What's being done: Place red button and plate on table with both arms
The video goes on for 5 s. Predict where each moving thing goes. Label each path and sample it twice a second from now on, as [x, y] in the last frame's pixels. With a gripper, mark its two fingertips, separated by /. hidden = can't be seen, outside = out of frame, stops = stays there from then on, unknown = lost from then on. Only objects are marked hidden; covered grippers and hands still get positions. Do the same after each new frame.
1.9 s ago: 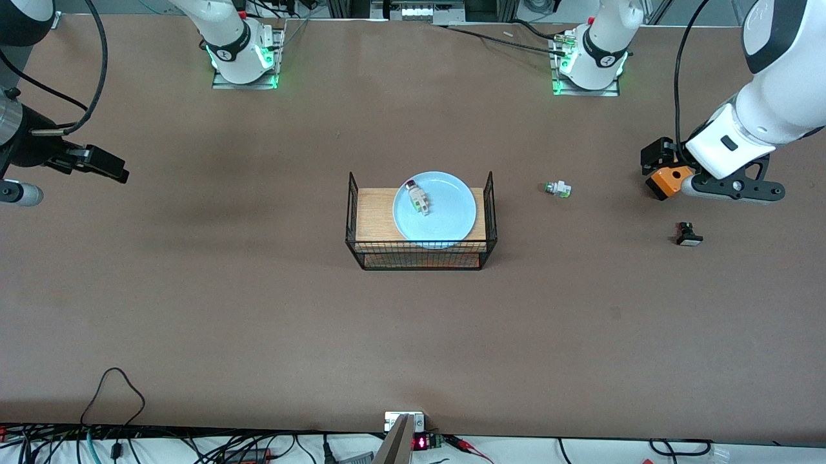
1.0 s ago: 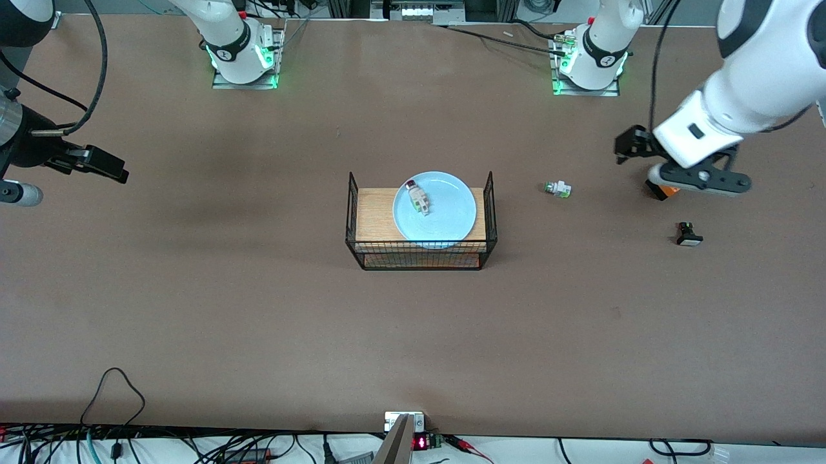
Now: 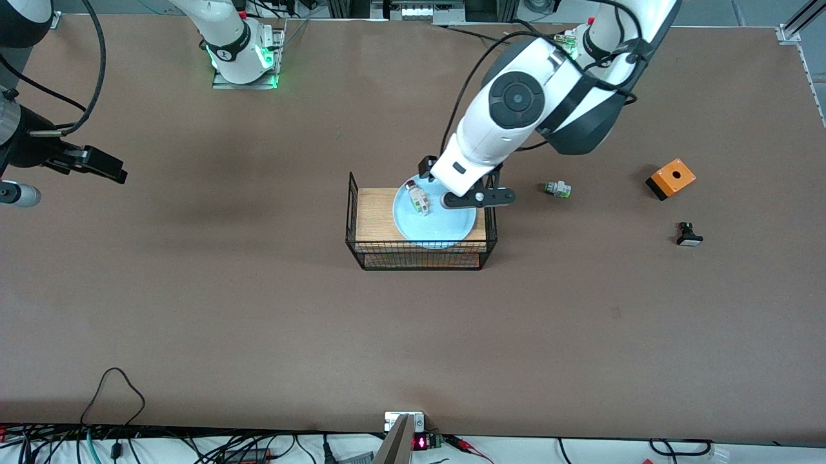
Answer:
red button: [418, 197] [418, 197] [418, 197] [418, 197] [421, 197] [470, 198] [558, 198] [622, 218] [640, 240] [631, 249] [626, 249]
robot's left gripper: [430, 178]/[471, 175] [402, 206]/[439, 196] [397, 207]/[433, 198] [408, 200]/[434, 192] [414, 199]/[427, 195] [434, 195]/[447, 190] [541, 190]/[557, 188] [632, 218]/[649, 221] [638, 247]/[652, 250] [616, 245]/[629, 247] [611, 247]/[623, 250]
robot's right gripper: [72, 170]/[122, 179] [72, 170]/[122, 179] [72, 170]/[122, 179] [73, 171]/[123, 179] [94, 170]/[143, 181] [132, 162]/[178, 179] [145, 157]/[188, 180] [171, 155]/[205, 186] [206, 168]/[241, 197] [273, 153]/[292, 193] [329, 150]/[340, 191]

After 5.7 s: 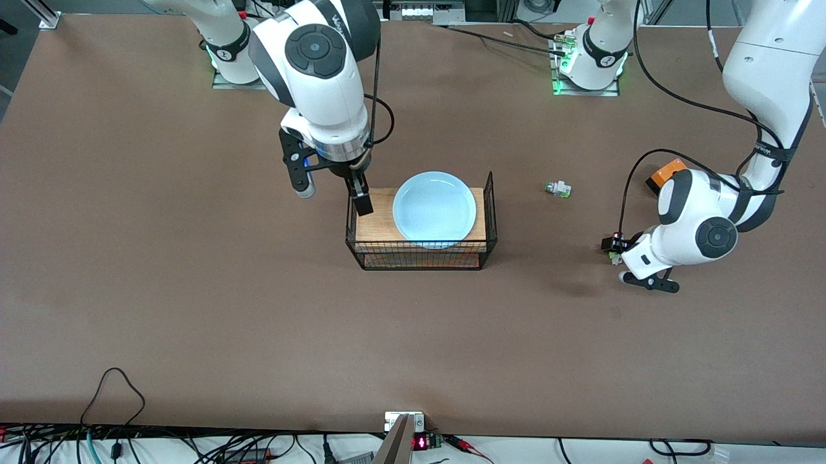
light blue plate: [435, 209] [435, 209] [435, 209] [435, 209] [435, 209] [435, 209] [440, 210] [437, 201] [428, 183] [404, 161] [352, 131]
robot's left gripper: [607, 249]/[635, 254] [610, 238]/[647, 245] [610, 229]/[652, 234] [626, 216]/[673, 220] [636, 193]/[685, 196] [660, 201]/[709, 200] [672, 188]/[721, 186] [670, 179]/[720, 177] [673, 174]/[722, 171] [659, 173]/[709, 173] [658, 174]/[708, 173]
robot's right gripper: [352, 173]/[364, 211] [372, 176]/[389, 211] [390, 172]/[414, 202] [382, 186]/[407, 214] [385, 189]/[407, 215] [392, 192]/[407, 210] [401, 196]/[405, 201] [411, 189]/[413, 191] [402, 161]/[403, 162] [385, 122]/[386, 123] [324, 93]/[326, 94]

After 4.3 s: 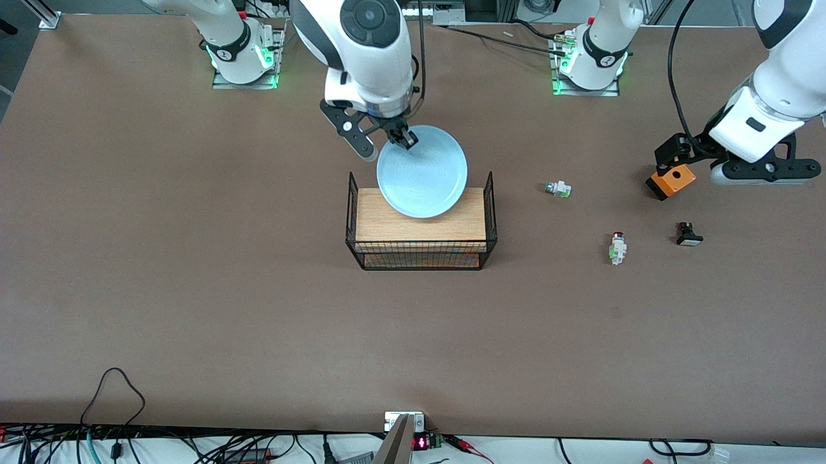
light blue plate: [422, 171] [370, 142] [319, 139] [269, 184] [242, 232] [227, 252] [215, 251] [222, 256] stops
robot's left gripper: [661, 172]/[710, 172] [659, 174]/[709, 173] [656, 172]/[705, 171] [648, 170]/[698, 171] stops
robot's right gripper: [394, 139]/[395, 140] [352, 95]/[353, 96] [253, 115]/[255, 116] [169, 180]/[171, 180] [194, 238]/[196, 238] [181, 260]/[182, 260] [177, 263]/[178, 263] [187, 272]/[190, 271] [178, 281]/[199, 271] [175, 274]/[207, 257] [155, 267]/[190, 251]

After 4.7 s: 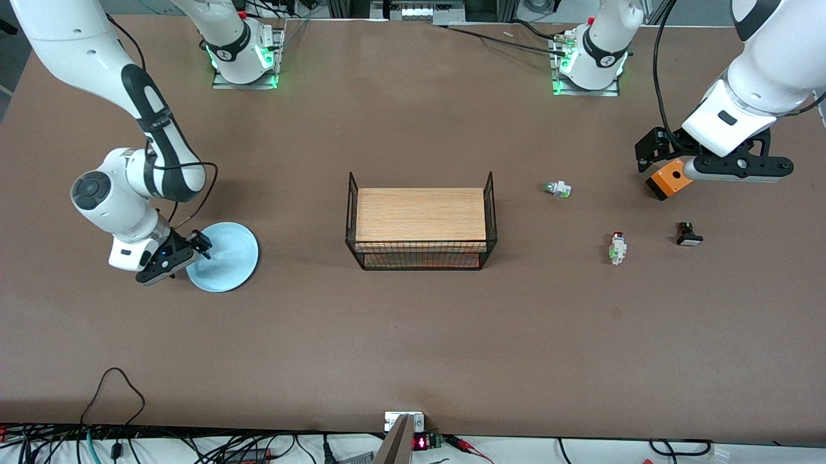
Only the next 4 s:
robot's right gripper: [173, 275]/[206, 257] [134, 254]/[172, 240] [93, 211]/[140, 205] [72, 184]/[126, 179] [73, 176]/[127, 171] [74, 169]/[125, 171] [73, 154]/[124, 157] [74, 155]/[125, 159] [68, 170]/[120, 174]

